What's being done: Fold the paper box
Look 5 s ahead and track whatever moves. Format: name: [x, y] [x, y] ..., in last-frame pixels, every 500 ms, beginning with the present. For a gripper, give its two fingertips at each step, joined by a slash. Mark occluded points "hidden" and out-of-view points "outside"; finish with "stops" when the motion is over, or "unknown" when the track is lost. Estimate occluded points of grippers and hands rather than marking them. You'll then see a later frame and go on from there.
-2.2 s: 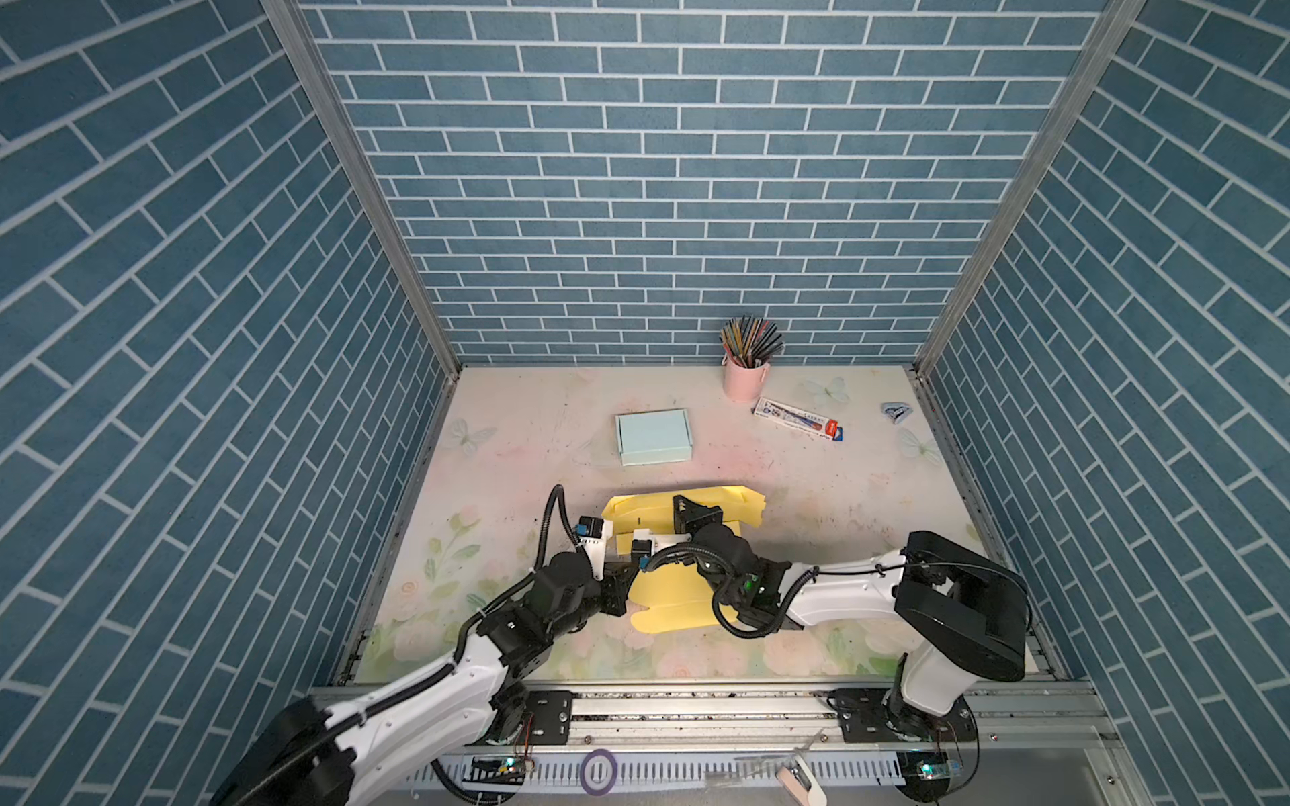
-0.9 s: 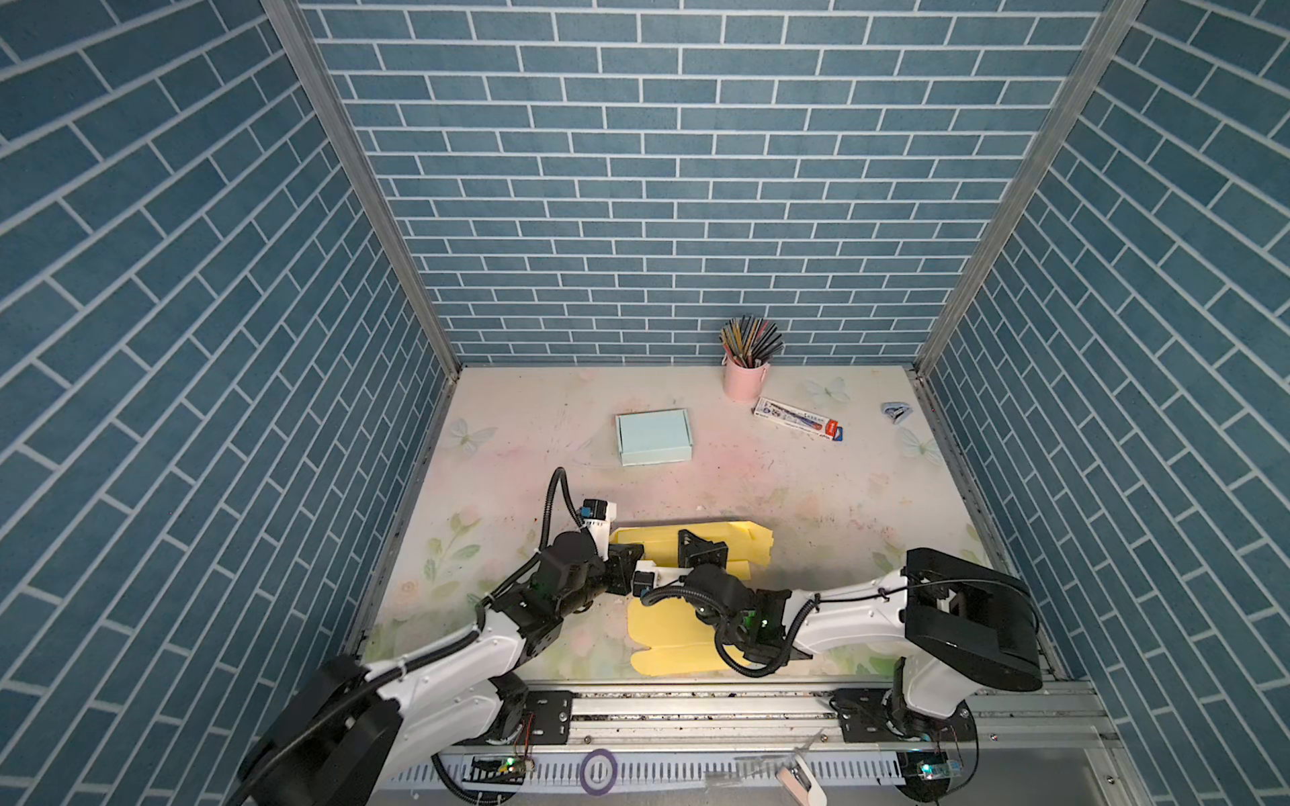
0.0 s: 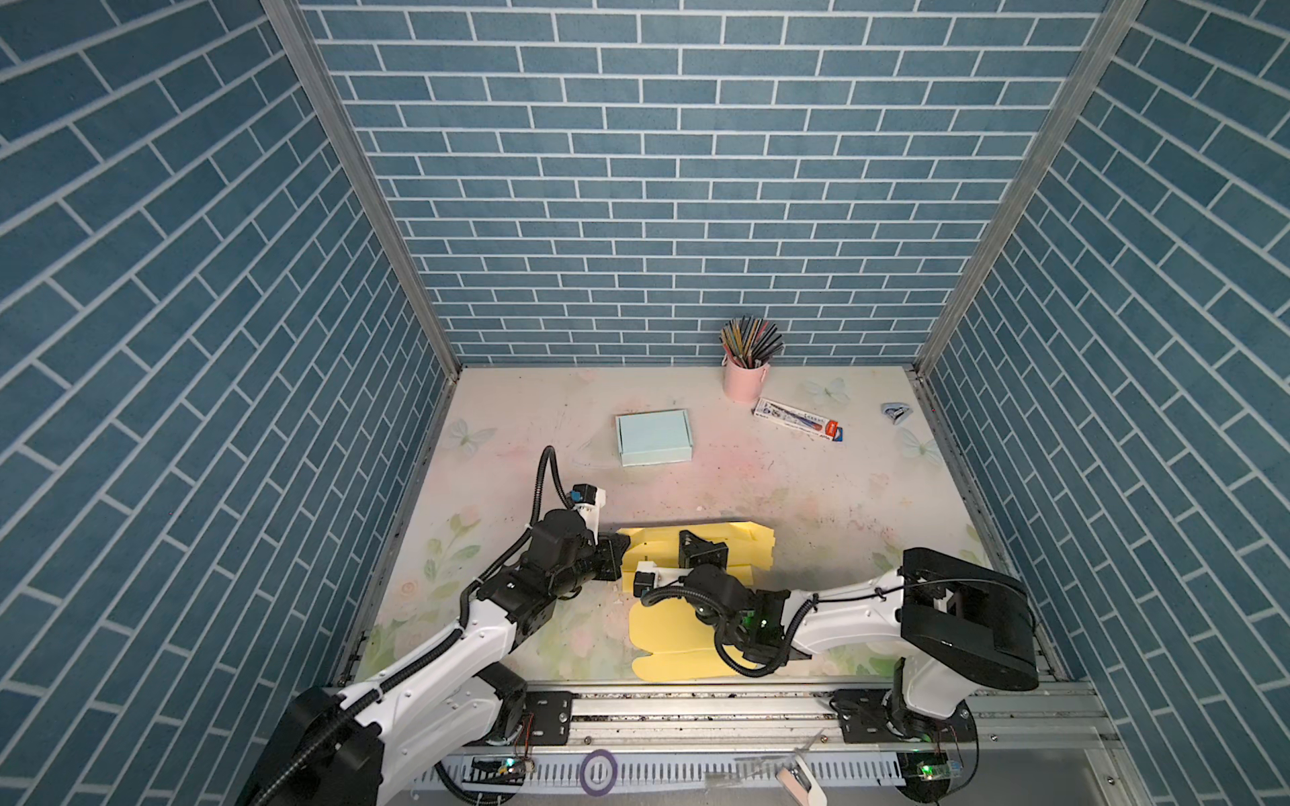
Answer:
robot's left gripper: [629, 540]/[629, 540] [617, 537]/[619, 537] [606, 551]/[608, 550] [597, 544]/[600, 543] [607, 511]/[612, 510] [626, 530]/[631, 530] [628, 550]/[633, 550] [631, 556]/[644, 558] [638, 564]/[654, 568] [636, 566]/[655, 572] [644, 556]/[662, 565]

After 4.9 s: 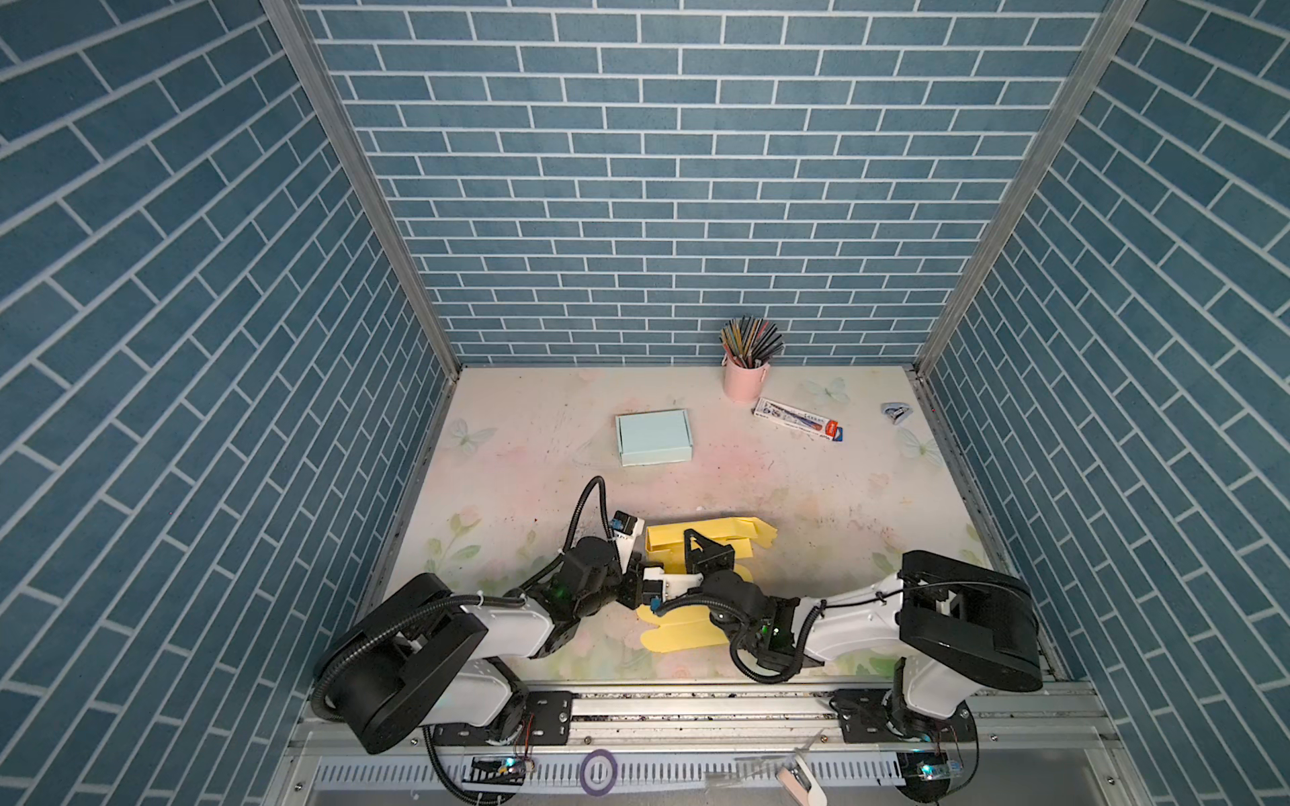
robot's left gripper: [642, 558]/[662, 567] [648, 548]/[666, 558] [648, 549]/[664, 557] [641, 552]/[659, 560] [637, 554]/[661, 565] [640, 556]/[670, 574] [626, 556]/[656, 571] [597, 541]/[625, 546] [634, 544]/[659, 556] [627, 528]/[658, 545] [614, 515]/[628, 515]
robot's right gripper: [688, 533]/[688, 532] [689, 537]/[689, 536] [687, 539]/[687, 538] [681, 542]/[681, 541] [686, 532]/[686, 532] [696, 526]/[696, 526] [707, 521]/[707, 521] [707, 515]/[708, 514] stops

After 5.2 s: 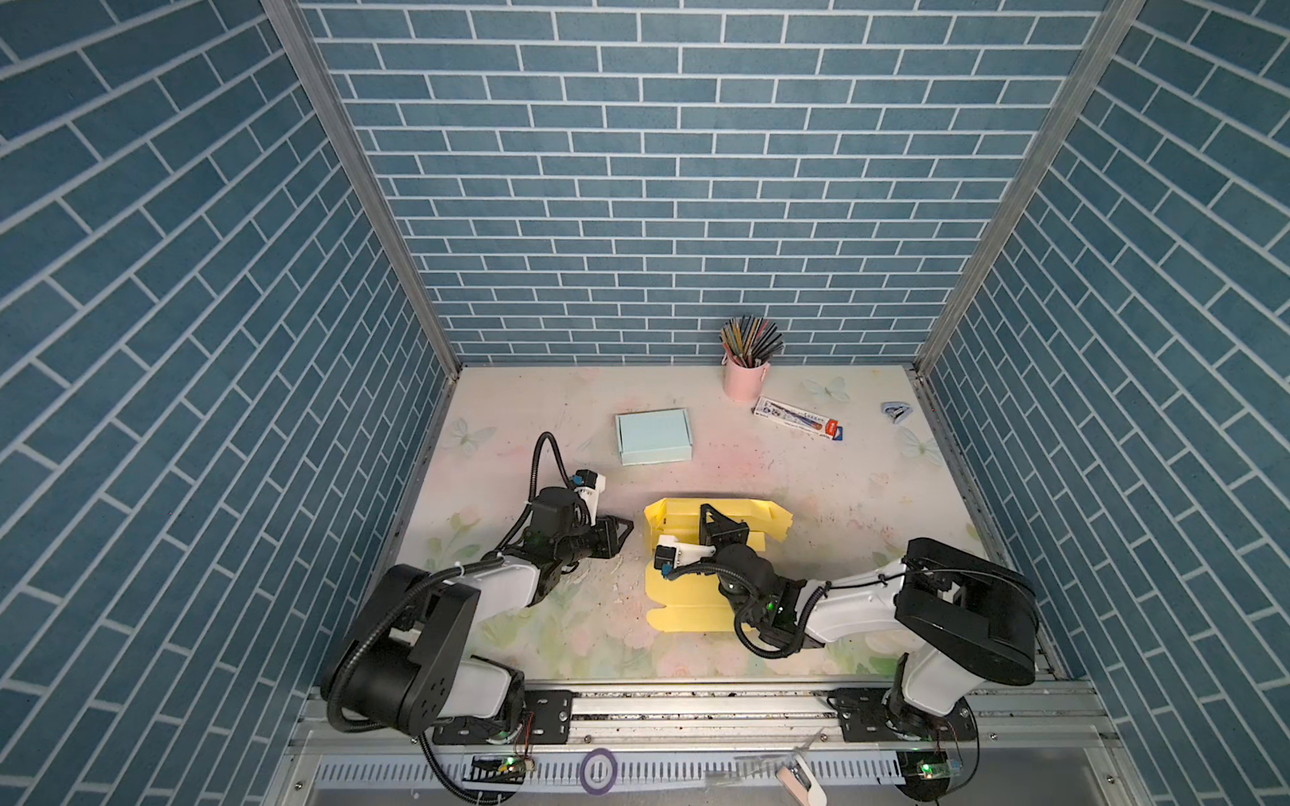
yellow paper box: [707, 560] [711, 564] [707, 566] [703, 570] [705, 570] [710, 568] [710, 550] [707, 531] [701, 537] [695, 542] [694, 546]
robot's left gripper: [620, 526]/[633, 526] [649, 536]/[663, 540] [647, 549]/[664, 556] [639, 541]/[659, 551] [649, 538]/[667, 549] [634, 535]/[656, 547] [612, 491]/[632, 495] [636, 503]/[655, 509] [640, 510]/[659, 517] stops
robot's right gripper: [706, 507]/[706, 507] [706, 510]/[706, 510] [701, 516]/[701, 515] [698, 520]/[698, 519] [698, 520]/[698, 519] [704, 513]/[704, 513] [711, 497]/[711, 496] [701, 481]/[701, 481] [693, 490]/[693, 489] [686, 499]/[686, 499] [683, 504]/[683, 504]

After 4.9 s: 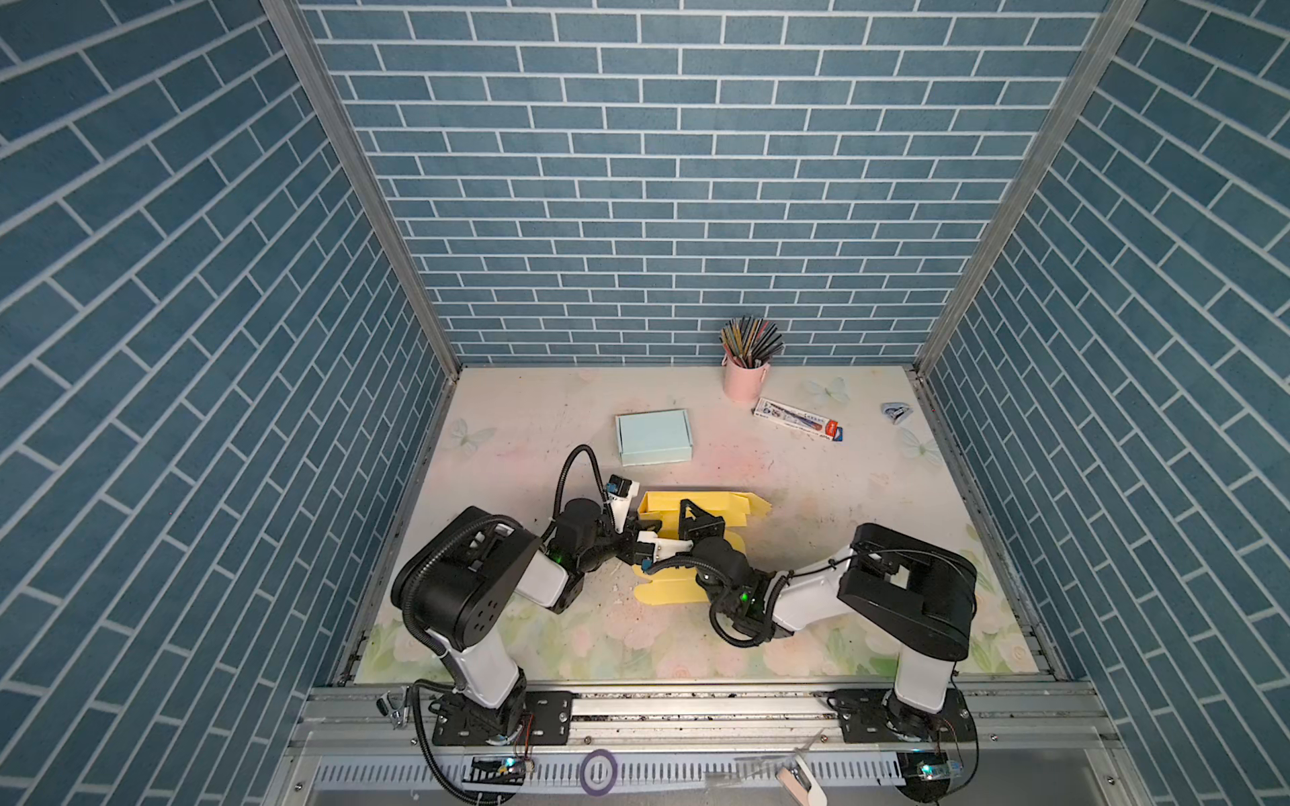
yellow paper box: [695, 544] [689, 550] [685, 554] [675, 571] stops
robot's right gripper: [684, 504]/[684, 503] [680, 507]/[680, 506] [675, 511]/[675, 510] [669, 521]/[669, 520] [662, 563]/[672, 538] [687, 499]/[707, 480] [670, 520]/[685, 510] [666, 521]/[674, 517] stops

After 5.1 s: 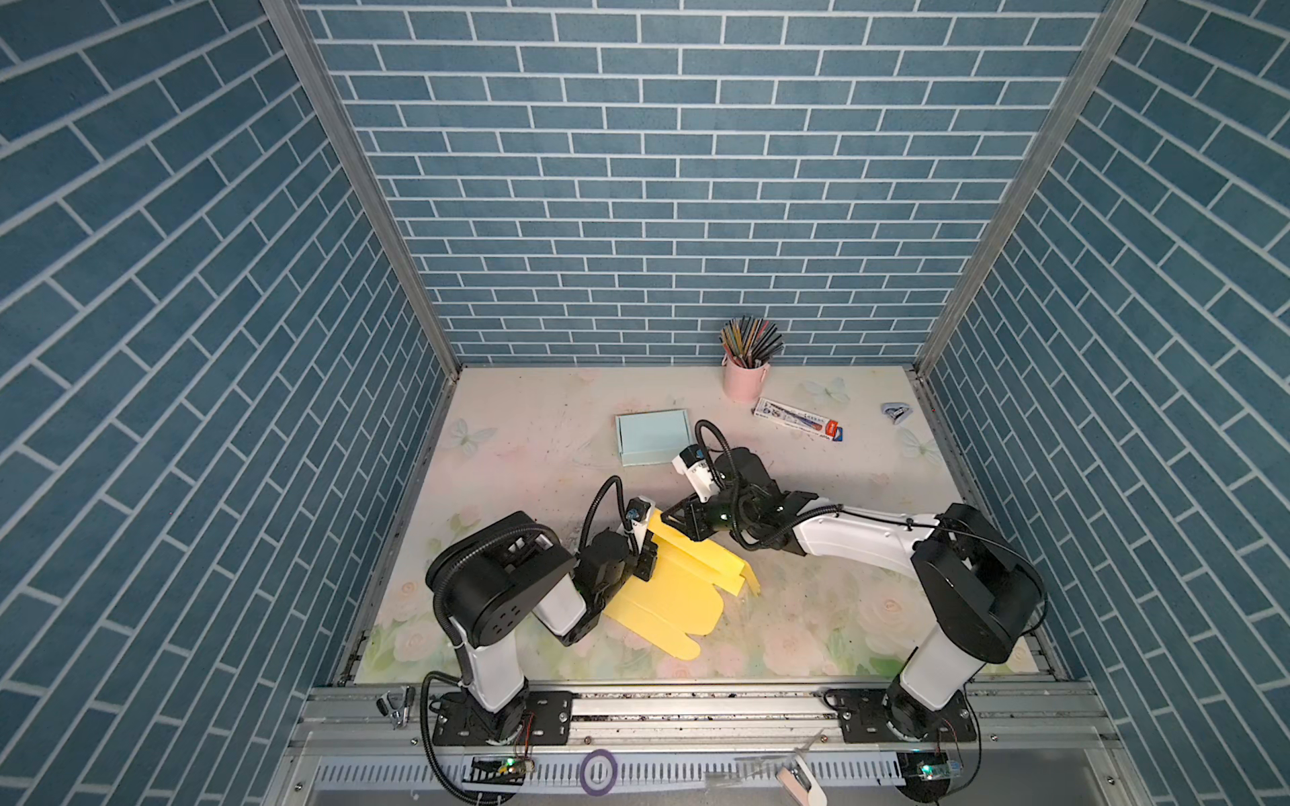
yellow paper box: [675, 580] [671, 582] [671, 581] [673, 580] [683, 542] [673, 562] [667, 572] [669, 572] [666, 554] stops
robot's left gripper: [653, 525]/[655, 526] [645, 522]/[655, 527] [648, 521]/[651, 523] [649, 519]/[651, 520] [645, 485]/[647, 486] [626, 510]/[627, 510] [623, 520]/[625, 520] [630, 520]/[632, 520] [625, 511]/[627, 511] [609, 496]/[611, 496] [618, 496]/[619, 496]
robot's right gripper: [662, 519]/[668, 516] [660, 520]/[666, 517] [661, 520]/[667, 517] [662, 517]/[668, 515] [696, 488]/[704, 482] [727, 521]/[728, 520] [719, 522]/[720, 522] [700, 519]/[701, 519] [725, 527]/[739, 512] [746, 556]/[764, 529] [726, 537]/[738, 518]

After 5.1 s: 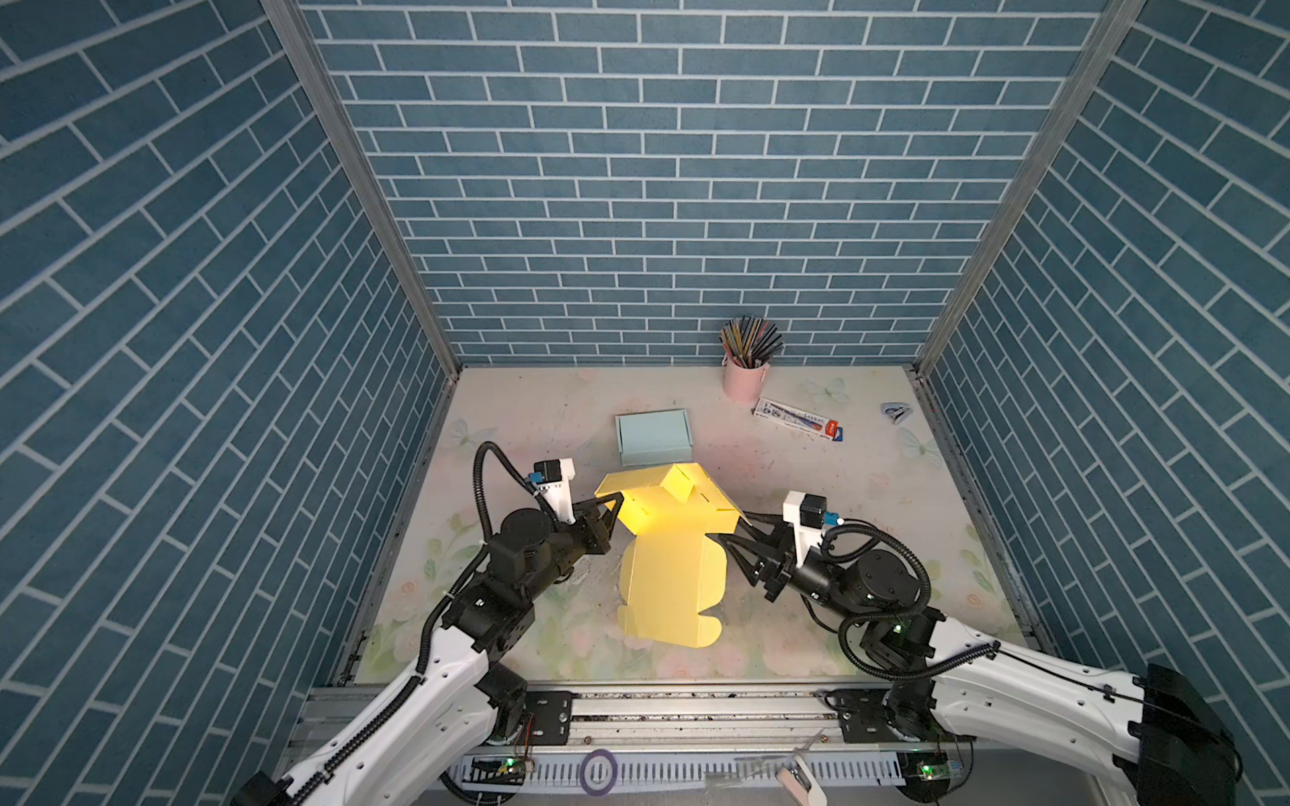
yellow paper box: [669, 548] [669, 540] [671, 552] [674, 554] [677, 557] [669, 570] [666, 586] [659, 588] stops
robot's left gripper: [620, 496]/[622, 496] [625, 497]/[627, 497] [626, 497]/[627, 497] [631, 500]/[632, 500] [631, 504]/[632, 504] [630, 512]/[631, 512] [637, 521]/[639, 522] [635, 523]/[637, 523] [624, 524]/[626, 524] [609, 524]/[611, 524] [604, 532]/[607, 532]
robot's right gripper: [721, 533]/[733, 514] [706, 526]/[716, 510] [731, 528]/[740, 513] [707, 517]/[717, 505] [713, 520]/[724, 510] [772, 535]/[786, 512] [742, 566]/[748, 539] [713, 566]/[715, 552] [689, 560]/[695, 547] [676, 541]/[686, 531] [677, 536]/[688, 528]

